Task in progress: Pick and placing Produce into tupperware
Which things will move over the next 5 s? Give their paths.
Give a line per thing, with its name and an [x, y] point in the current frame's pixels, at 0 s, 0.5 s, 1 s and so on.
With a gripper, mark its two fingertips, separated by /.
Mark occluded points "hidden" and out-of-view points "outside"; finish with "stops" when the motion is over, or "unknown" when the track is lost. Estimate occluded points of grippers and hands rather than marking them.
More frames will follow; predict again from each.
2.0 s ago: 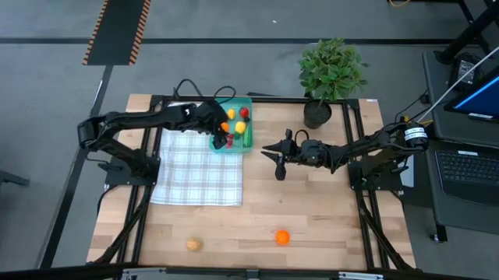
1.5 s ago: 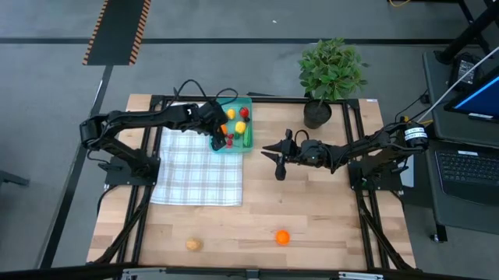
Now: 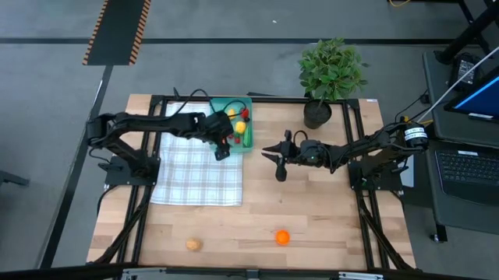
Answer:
robot's left gripper: [227, 135]/[230, 147] [243, 155]/[244, 169] [240, 178]/[239, 193] [240, 179]/[238, 194] [235, 176]/[233, 191] [210, 174]/[206, 189] [205, 173]/[200, 188] [204, 177]/[199, 191] [203, 180]/[197, 195] stops
robot's right gripper: [262, 153]/[263, 150] [261, 166]/[261, 162] [261, 166]/[261, 162] [261, 166]/[261, 162] [261, 170]/[261, 165] [262, 183]/[260, 168] [259, 198]/[254, 179] [271, 218]/[267, 199] [277, 231]/[274, 211] [278, 247]/[274, 229] [280, 250]/[277, 232]

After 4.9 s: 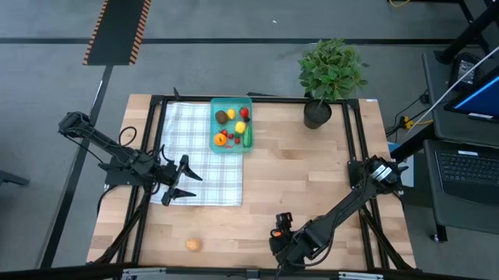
orange mandarin: [282, 237] [282, 237] hidden hidden hidden hidden [271, 196] [267, 183] [264, 174] [264, 172] [264, 159]
robot's left gripper: [203, 181]/[197, 195] [203, 181]/[197, 195] [203, 181]/[197, 195] [203, 181]/[197, 195] [203, 181]/[197, 195] [203, 181]/[197, 195] [203, 181]/[197, 195] [204, 174]/[200, 188] [206, 171]/[202, 186] [212, 175]/[207, 190] [215, 155]/[215, 170]
robot's right gripper: [280, 250]/[277, 232] [281, 245]/[279, 228] [281, 244]/[280, 227] [281, 241]/[280, 228] [277, 234]/[278, 221] [268, 220]/[268, 207] [269, 205]/[269, 192] [262, 191]/[262, 178] [259, 181]/[259, 168] [259, 179]/[258, 166] [258, 166]/[260, 153]

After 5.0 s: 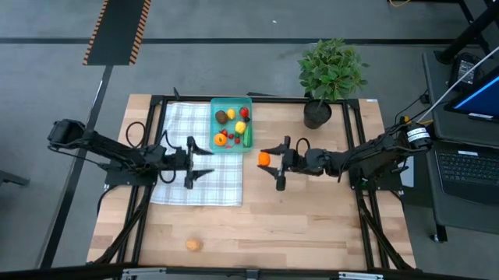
orange mandarin: [264, 159] [260, 150] [243, 136] [242, 131] [237, 126] [231, 125] [230, 127] [225, 128] stops
robot's left gripper: [215, 155]/[215, 170] [214, 144]/[217, 158] [212, 141]/[216, 154] [210, 140]/[215, 153] [212, 144]/[215, 157] [212, 144]/[215, 157] [212, 144]/[215, 157] [212, 146]/[215, 158] [213, 154]/[213, 168] [208, 158]/[207, 173] [207, 161]/[206, 176]
robot's right gripper: [258, 166]/[260, 153] [254, 155]/[258, 144] [238, 143]/[242, 132] [238, 136]/[241, 126] [233, 131]/[237, 121] [228, 128]/[233, 120] [226, 132]/[231, 124] [227, 135]/[232, 125] [220, 142]/[223, 128] [217, 158]/[220, 143] [252, 165]/[254, 149]

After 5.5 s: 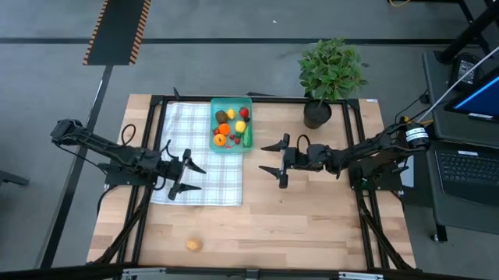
robot's left gripper: [206, 173]/[202, 188] [204, 183]/[200, 198] [201, 206]/[197, 222] [195, 233]/[194, 250] [194, 237]/[195, 253] [193, 237]/[195, 252] [193, 242]/[194, 259] [192, 238]/[194, 253] [195, 236]/[198, 251] [193, 237]/[196, 252] [191, 234]/[193, 249]
robot's right gripper: [259, 166]/[261, 150] [259, 167]/[261, 151] [259, 167]/[261, 151] [259, 171]/[261, 155] [260, 174]/[261, 157] [260, 178]/[261, 162] stops

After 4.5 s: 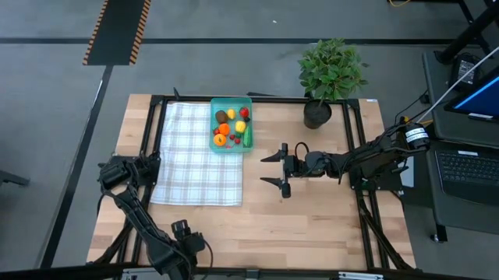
robot's left gripper: [193, 237]/[196, 252] [191, 234]/[193, 249] [193, 233]/[193, 248] [195, 231]/[197, 246] [201, 227]/[203, 241] [201, 227]/[203, 242] [202, 222]/[203, 242] [203, 223]/[204, 242] [208, 225]/[209, 244] [204, 226]/[205, 244] [202, 227]/[203, 244]

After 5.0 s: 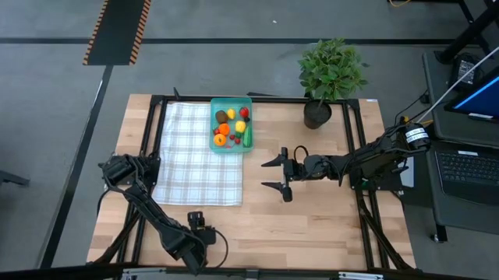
tan potato: hidden hidden hidden hidden hidden hidden [204, 204] [207, 195] [211, 180] [215, 162] [218, 151]
robot's left gripper: [202, 227]/[203, 244] [200, 229]/[201, 245] [199, 231]/[199, 243] [199, 231]/[200, 241] [196, 226]/[197, 236] [203, 212]/[203, 223] [208, 199]/[208, 210] [213, 194]/[211, 205] [216, 179]/[216, 189] [218, 157]/[221, 166] [221, 148]/[224, 157]
robot's right gripper: [261, 183]/[261, 167] [261, 183]/[261, 167] [261, 183]/[261, 167] [262, 184]/[262, 168] [263, 189]/[261, 172] [263, 192]/[262, 175] [266, 201]/[263, 183] [270, 209]/[263, 191] [266, 200]/[263, 182] [261, 175]/[264, 159] [262, 160]/[264, 153]

